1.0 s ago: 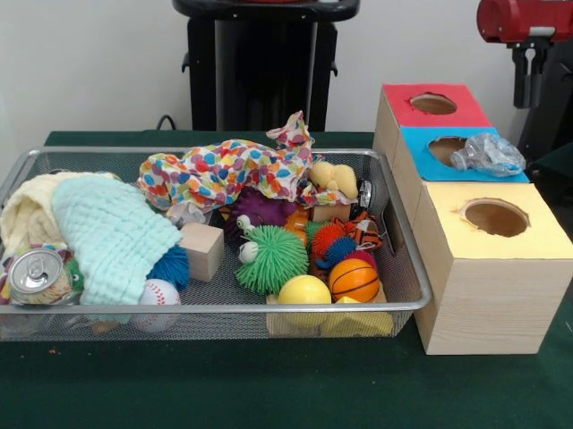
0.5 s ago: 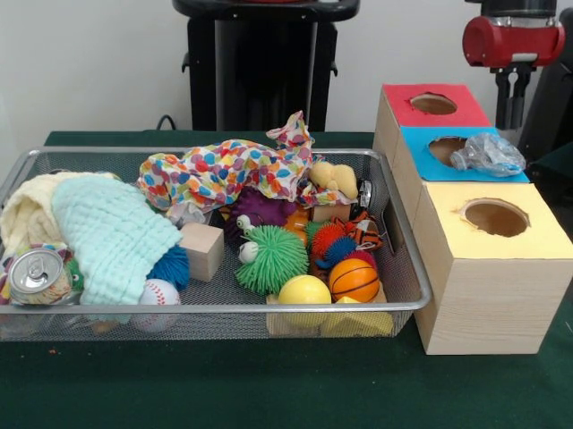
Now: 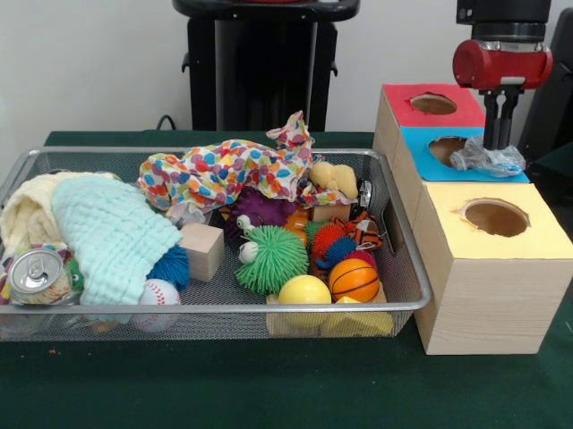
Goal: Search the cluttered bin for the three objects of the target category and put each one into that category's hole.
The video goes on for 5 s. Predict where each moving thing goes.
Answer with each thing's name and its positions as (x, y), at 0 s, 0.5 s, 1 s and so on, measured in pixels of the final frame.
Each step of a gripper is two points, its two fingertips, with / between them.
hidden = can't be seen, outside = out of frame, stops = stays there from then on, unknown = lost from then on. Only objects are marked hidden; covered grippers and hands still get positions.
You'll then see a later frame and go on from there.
crushed clear plastic bottle: (490, 156) (495, 163) (497, 171) (495, 177) (492, 181) (486, 178) (463, 170) (445, 165) (441, 163) (440, 161) (437, 156)
gripper: (495, 147)/(495, 147) (500, 155)/(500, 155) (508, 165)/(508, 165) (505, 171)/(505, 171) (502, 175)/(502, 175) (498, 173)/(498, 173) (472, 163)/(472, 163) (451, 158)/(451, 158) (449, 157)/(449, 157) (447, 155)/(447, 155) (443, 150)/(443, 150)

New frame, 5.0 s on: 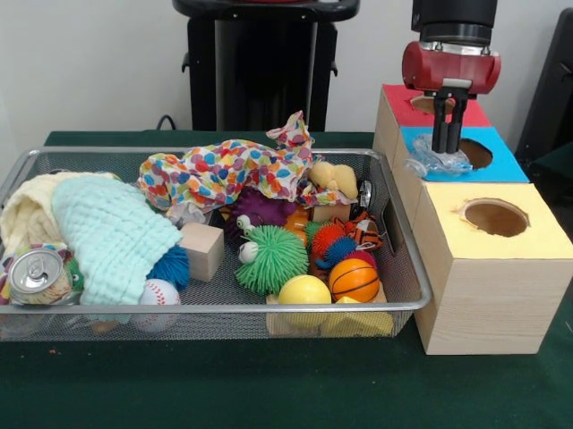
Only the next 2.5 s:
crushed clear plastic bottle: (437, 156) (438, 154) (443, 153) (450, 155) hidden hidden
gripper: (443, 150)/(443, 150) (442, 147)/(442, 147) (450, 146)/(450, 146) (455, 153)/(455, 153) (445, 156)/(445, 156) (446, 135)/(446, 135)

